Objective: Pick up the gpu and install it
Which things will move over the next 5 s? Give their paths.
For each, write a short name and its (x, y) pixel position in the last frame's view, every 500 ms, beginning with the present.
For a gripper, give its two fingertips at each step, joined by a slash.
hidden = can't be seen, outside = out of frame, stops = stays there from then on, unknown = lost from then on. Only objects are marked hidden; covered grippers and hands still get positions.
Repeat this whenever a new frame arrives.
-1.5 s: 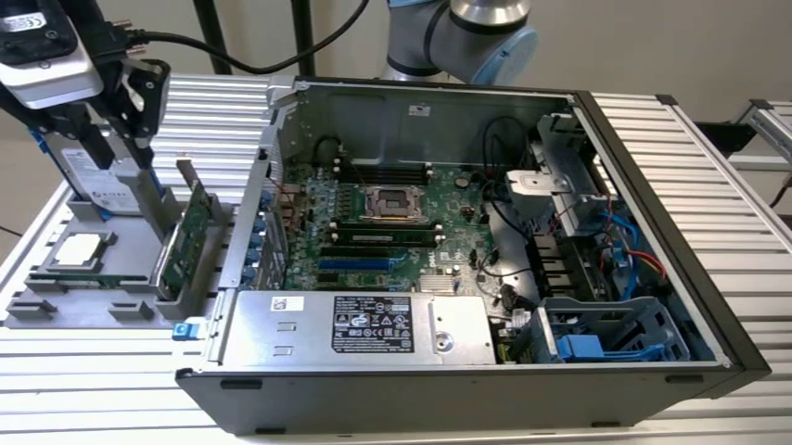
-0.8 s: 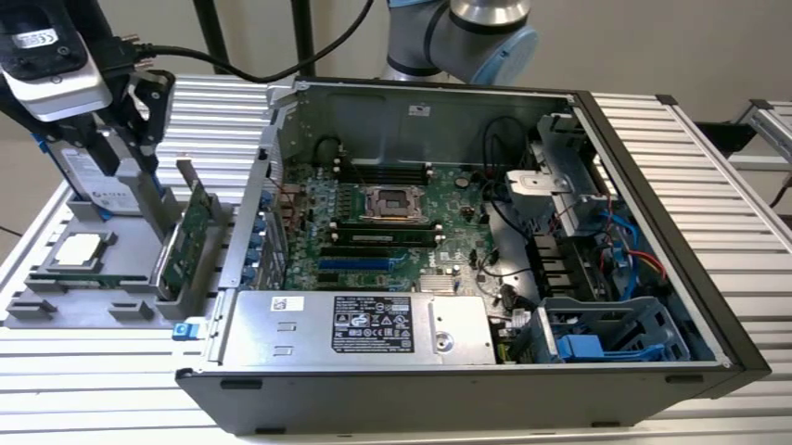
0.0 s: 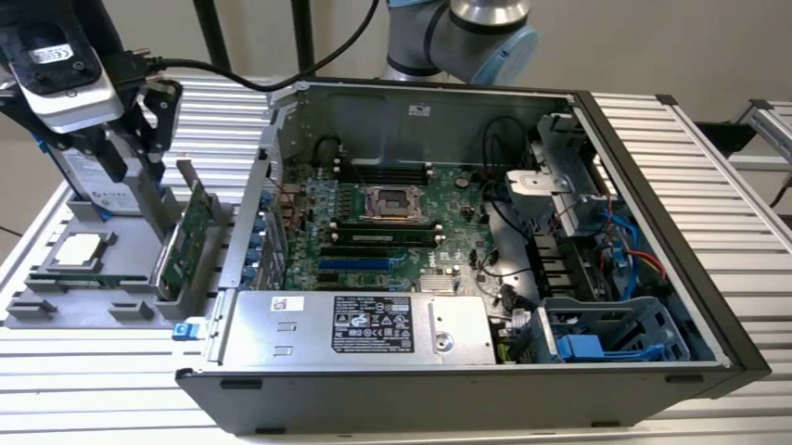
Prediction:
gripper: (187, 167)/(94, 168) (191, 171)/(99, 172) (194, 175)/(103, 177) (197, 180)/(107, 181) (198, 183)/(109, 184) (199, 186)/(110, 188) (200, 189)/(112, 191) (200, 192)/(113, 193) (201, 194)/(114, 196) stops

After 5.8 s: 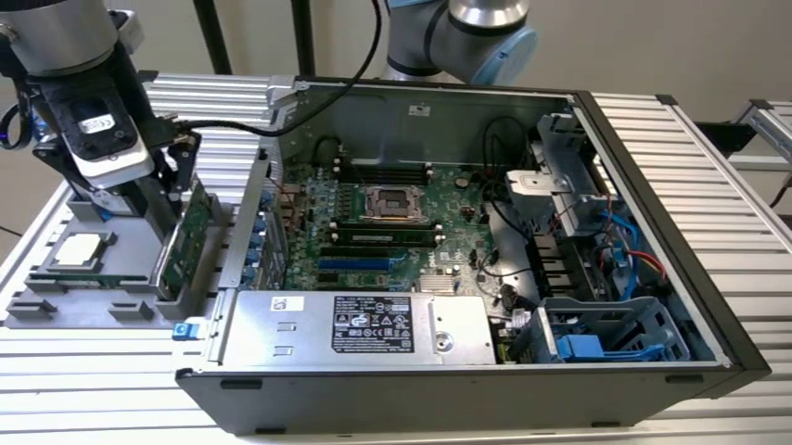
gripper: (203, 204)/(119, 205) (204, 206)/(120, 208) (204, 209)/(121, 211) (205, 212)/(122, 214) (205, 215)/(123, 216) (206, 217)/(124, 219) (206, 220)/(125, 222) (206, 222)/(126, 224) (207, 225)/(127, 227) (208, 228)/(129, 230) (209, 232)/(131, 233)

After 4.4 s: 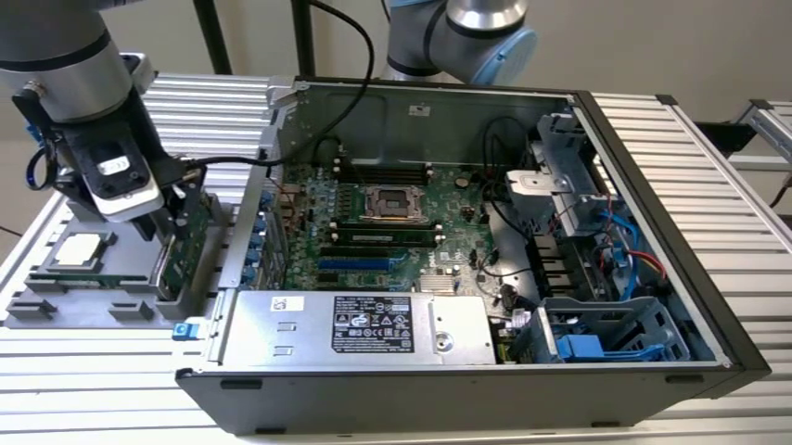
gripper: (208, 228)/(129, 229) (209, 231)/(130, 233) (210, 234)/(132, 236) (211, 238)/(135, 239) (212, 242)/(137, 242) (213, 244)/(138, 245) (212, 247)/(138, 247) (213, 249)/(139, 249) (214, 250)/(140, 250) (181, 256)/(181, 256) (181, 257)/(181, 257)

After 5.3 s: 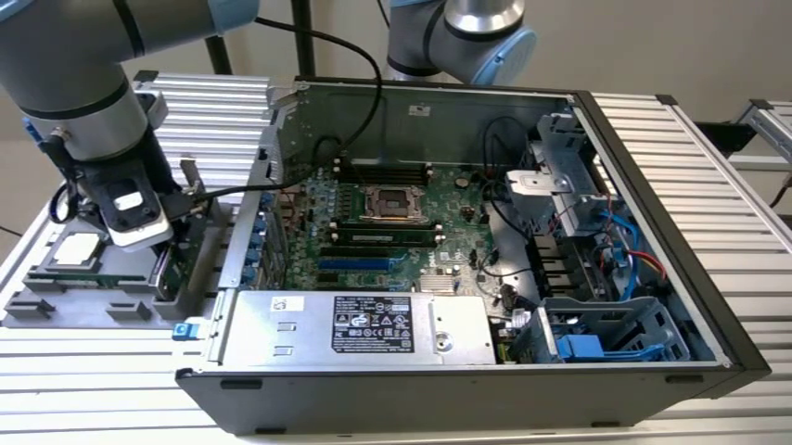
green graphics card: (183, 240) (180, 236) (177, 232) (176, 229) (175, 228) (174, 226) (172, 222) (170, 219) (168, 215) stops
gripper: (181, 257)/(181, 257) (179, 253)/(179, 253) (176, 248)/(176, 248) (176, 246)/(176, 246) (175, 246)/(175, 246) (174, 244)/(174, 244) (172, 241)/(172, 241) (170, 237)/(170, 237) (168, 233)/(168, 233) stops

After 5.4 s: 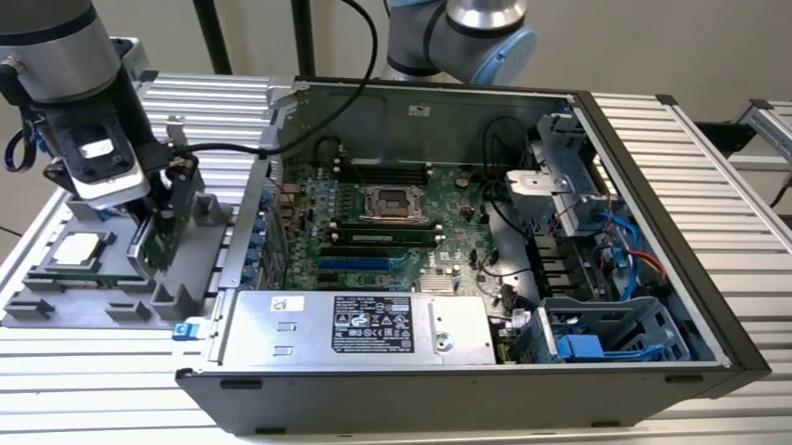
green graphics card: (165, 209) (163, 206) (162, 204) (161, 201) (160, 199) (159, 197) (158, 196) (157, 193) (155, 191) (154, 189) (153, 185)
gripper: (165, 228)/(165, 228) (164, 225)/(164, 225) (162, 222)/(162, 222) (160, 219)/(160, 219) (160, 218)/(160, 218) (159, 217)/(159, 217) (159, 216)/(159, 216) (157, 214)/(157, 214) (156, 212)/(156, 212) (155, 209)/(155, 209) (153, 206)/(153, 206)

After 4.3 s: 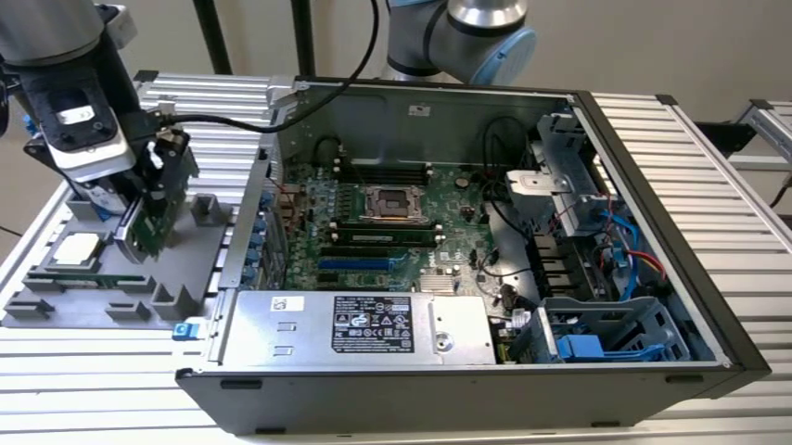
green graphics card: (155, 190) (153, 187) (152, 182) (150, 178) (147, 173) (145, 167) (141, 161) (138, 155) (135, 148) (132, 142) (129, 136)
gripper: (155, 210)/(155, 210) (154, 207)/(154, 207) (152, 204)/(152, 204) (150, 200)/(150, 200) (147, 196)/(147, 196) (145, 190)/(145, 190) (141, 184)/(141, 184) (138, 178)/(138, 178) (135, 173)/(135, 173) (132, 167)/(132, 167) (128, 161)/(128, 161)

